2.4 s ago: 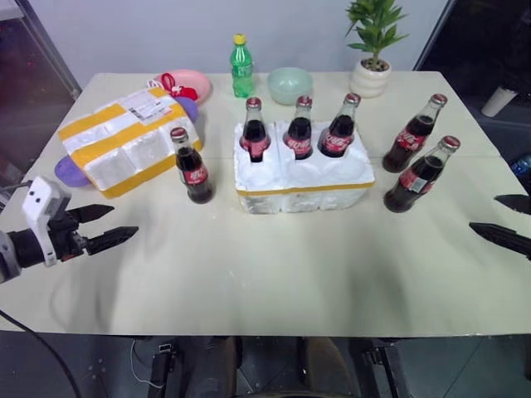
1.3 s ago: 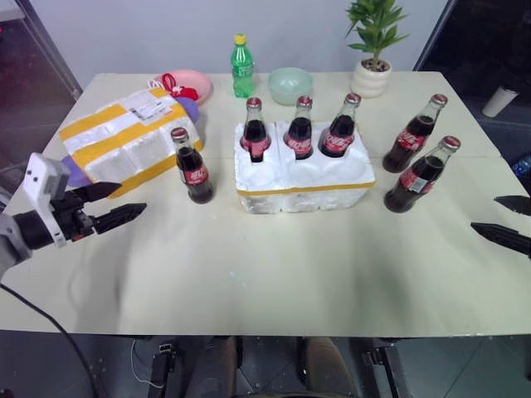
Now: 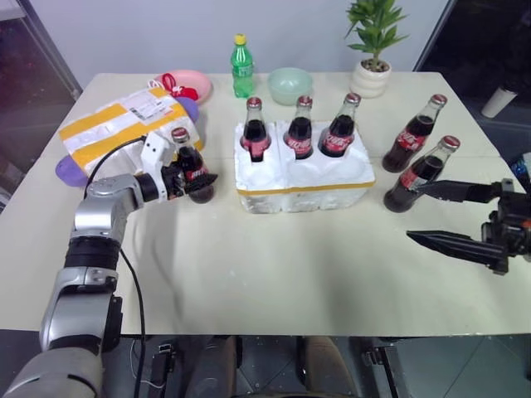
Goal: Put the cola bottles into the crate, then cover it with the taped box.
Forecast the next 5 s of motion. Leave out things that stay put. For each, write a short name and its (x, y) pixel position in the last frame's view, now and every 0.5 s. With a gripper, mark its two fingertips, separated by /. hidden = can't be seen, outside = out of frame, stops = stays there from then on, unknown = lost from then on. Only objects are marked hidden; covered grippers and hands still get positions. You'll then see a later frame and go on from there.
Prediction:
glass cola bottle: (192, 169) (219, 155) (254, 135) (256, 159) (258, 164) (259, 163) (259, 163) (249, 163) stops
glass cola bottle: (419, 177) (419, 177) (419, 177) (419, 177) (419, 177) (419, 177) (422, 176) (407, 80) (324, 128) (304, 154) (302, 157)
white foam box with yellow tape: (129, 140) (129, 140) (129, 140) (129, 140) (129, 140) (129, 140) (129, 140) (119, 142) stops
left gripper: (197, 161)/(218, 176) (228, 150)/(244, 166) (267, 135)/(280, 153) (269, 148)/(282, 171) (257, 151)/(266, 189) (259, 162)/(268, 200) (264, 162)/(273, 201) (254, 152)/(265, 191) (232, 141)/(249, 175) (241, 138)/(256, 174) (259, 147)/(271, 186)
right gripper: (413, 188)/(406, 233) (412, 183)/(399, 223) (412, 182)/(392, 216) (425, 185)/(397, 209) (450, 188)/(415, 199) (436, 178)/(403, 183) (421, 168)/(395, 178) (397, 86)/(366, 97) (319, 133)/(295, 149) (304, 143)/(283, 161) (420, 152)/(384, 159)

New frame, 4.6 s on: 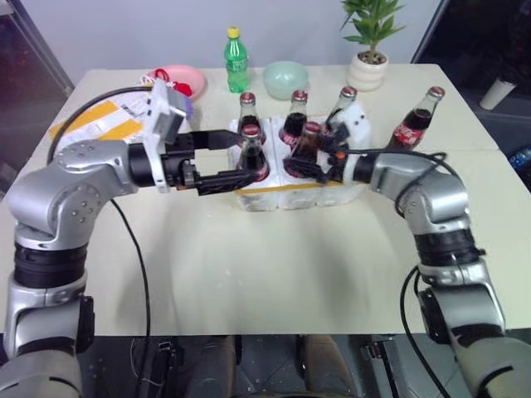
glass cola bottle: (411, 131) (407, 131) (404, 130) (402, 129) (416, 80) (377, 94) (349, 132) (338, 148) (340, 152) (349, 155) (352, 156)
left gripper: (245, 138)/(259, 175) (263, 149)/(275, 189) (267, 144)/(280, 184) (264, 138)/(278, 178) (260, 137)/(275, 177) (254, 134)/(270, 173) (250, 130)/(266, 170) (197, 144)/(220, 176) (66, 182)/(105, 194) (52, 169)/(84, 187) (69, 163)/(89, 180)
right gripper: (304, 143)/(283, 162) (449, 154)/(410, 158) (427, 133)/(394, 139) (410, 124)/(385, 131) (421, 76)/(395, 84) (384, 91)/(357, 106) (353, 129)/(331, 147) (352, 143)/(335, 165) (394, 139)/(377, 168) (397, 145)/(386, 183) (407, 148)/(394, 188)

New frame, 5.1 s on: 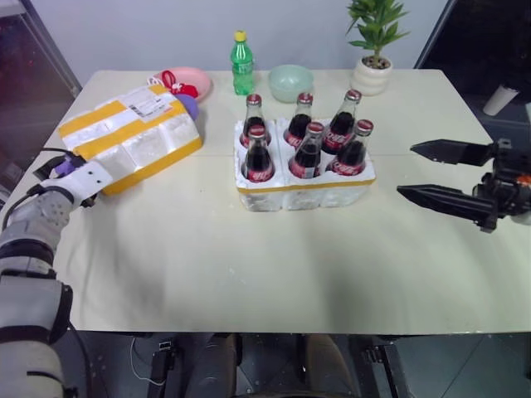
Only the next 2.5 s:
white foam box with yellow tape: (131, 138) (150, 102) (175, 58) (278, 41) (322, 82) (322, 91)
left gripper: (73, 163)/(90, 179) (86, 127)/(98, 141) (99, 83)/(110, 97) (182, 52)/(188, 68) (235, 88)/(237, 104) (241, 104)/(244, 119)
right gripper: (410, 148)/(396, 188) (417, 153)/(400, 190) (424, 158)/(405, 192) (413, 165)/(394, 196) (414, 162)/(391, 191) (414, 157)/(388, 186)

